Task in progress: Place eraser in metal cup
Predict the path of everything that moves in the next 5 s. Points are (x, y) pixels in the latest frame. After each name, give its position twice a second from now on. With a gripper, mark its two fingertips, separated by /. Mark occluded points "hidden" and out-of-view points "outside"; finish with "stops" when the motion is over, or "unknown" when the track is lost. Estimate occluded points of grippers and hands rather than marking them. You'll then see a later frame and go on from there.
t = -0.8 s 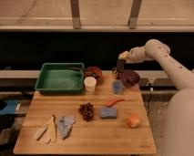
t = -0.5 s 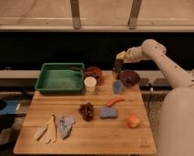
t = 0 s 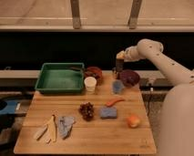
robot's right gripper: (122, 58)/(123, 58) (122, 58)/(123, 58) (122, 58)/(123, 58) (120, 59)/(121, 59) (119, 59)/(119, 59) (118, 58)/(119, 58) (119, 58)/(120, 58) (122, 56)/(123, 56) (120, 56)/(121, 57) (118, 58)/(119, 58) (118, 58)/(119, 58)

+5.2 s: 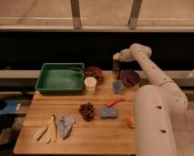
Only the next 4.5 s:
black eraser: (116, 65) (117, 66) (117, 67) (117, 68) (117, 68) (116, 69) stops
robot's right gripper: (119, 58)/(119, 58) (121, 58)/(122, 58) (118, 59)/(122, 60) (118, 60)/(122, 61) (118, 61)/(122, 62) (117, 62)/(122, 63) (114, 61)/(125, 65) stops

